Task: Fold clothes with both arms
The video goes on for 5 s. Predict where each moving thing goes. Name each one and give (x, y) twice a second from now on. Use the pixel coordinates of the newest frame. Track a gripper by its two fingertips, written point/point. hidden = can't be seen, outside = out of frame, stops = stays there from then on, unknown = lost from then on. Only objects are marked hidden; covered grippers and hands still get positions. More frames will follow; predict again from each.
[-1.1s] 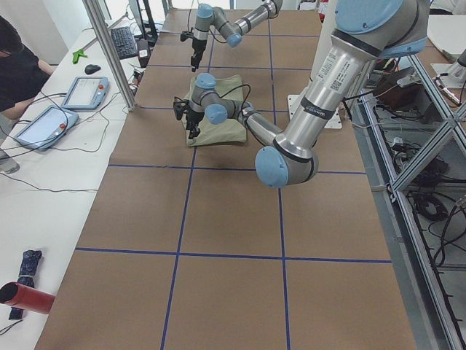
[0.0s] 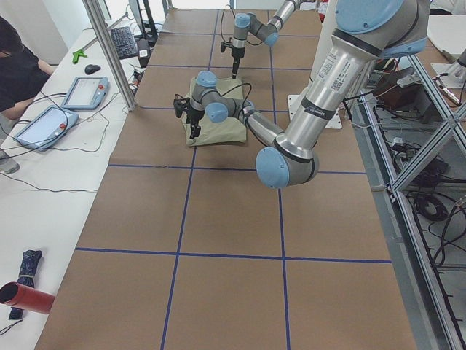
olive green folded shirt: (216, 112) (216, 112) (218, 110) (226, 104) (234, 99) (247, 92) (258, 87) stops
robot's left gripper: (192, 139)/(188, 125) (192, 138)/(188, 124) (192, 139)/(188, 125) (192, 139)/(188, 125) (192, 139)/(188, 124) (191, 138)/(187, 124) (191, 135)/(188, 121) (213, 128)/(210, 113) (250, 118)/(244, 104) (262, 119)/(255, 106) (261, 121)/(254, 109)
robot's right gripper: (234, 79)/(236, 73) (236, 82)/(238, 76) (237, 82)/(237, 80) (239, 78)/(239, 78) (259, 70)/(259, 69) (286, 66)/(286, 66) (300, 67)/(298, 64) (280, 65)/(280, 59) (262, 59)/(263, 55) (258, 58)/(259, 54) (258, 58)/(259, 54)

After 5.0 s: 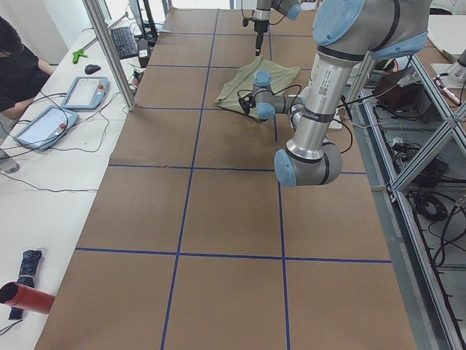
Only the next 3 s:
olive green folded shirt: (258, 87) (256, 89) (253, 91) (248, 93) (232, 103) (223, 106) (213, 109)
robot's left gripper: (261, 121)/(254, 109) (259, 117)/(256, 112) (255, 114)/(254, 113) (235, 117)/(234, 116) (205, 127)/(205, 126) (186, 121)/(186, 120) (174, 118)/(173, 117)

